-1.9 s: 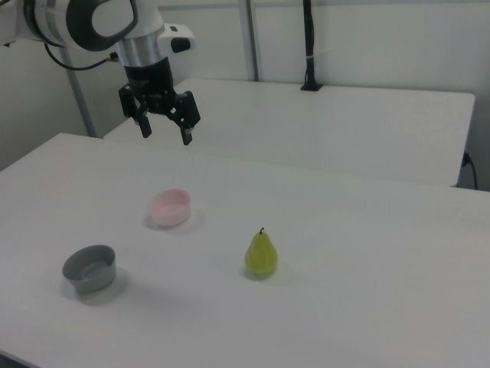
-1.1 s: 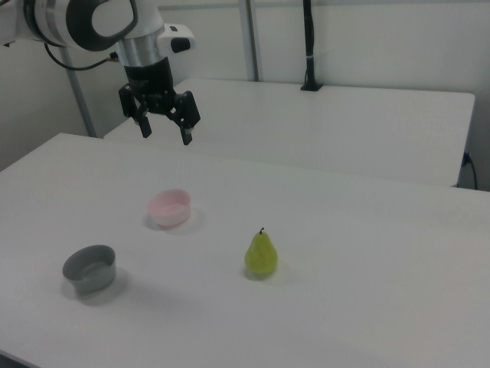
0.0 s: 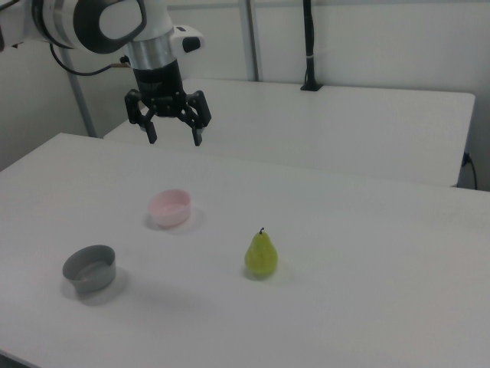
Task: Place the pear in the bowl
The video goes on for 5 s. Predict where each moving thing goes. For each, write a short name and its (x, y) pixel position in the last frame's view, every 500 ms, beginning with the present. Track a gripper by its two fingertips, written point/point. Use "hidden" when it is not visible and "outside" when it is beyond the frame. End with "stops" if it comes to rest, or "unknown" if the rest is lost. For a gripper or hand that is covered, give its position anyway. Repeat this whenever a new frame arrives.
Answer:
green pear: (261, 255) (261, 255) (261, 255) (261, 255) (261, 255) (261, 255) (261, 250) (253, 235) (225, 204) (197, 174) (186, 170)
gripper: (197, 143)/(156, 142) (216, 163)/(174, 163) (247, 190)/(207, 189) (261, 215)/(223, 214) (274, 241)/(237, 239) (280, 251)/(244, 250) (275, 257)/(250, 255) (271, 241)/(245, 240) (243, 209)/(216, 207) (210, 177)/(184, 175) (188, 162)/(161, 159)

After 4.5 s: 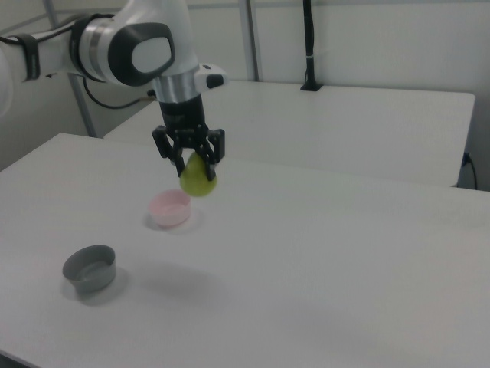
green pear: (198, 174) (186, 170) (175, 165) (164, 161) (163, 174) (164, 189) (164, 203) stops
gripper: (211, 178)/(185, 176) (188, 162)/(162, 160) (182, 160)/(156, 157) (175, 164)/(152, 160) (172, 182)/(152, 179) (173, 197)/(153, 194) (173, 208)/(153, 206) (179, 206)/(150, 204) (180, 192)/(151, 191) (175, 174)/(144, 171) (170, 152)/(136, 146)

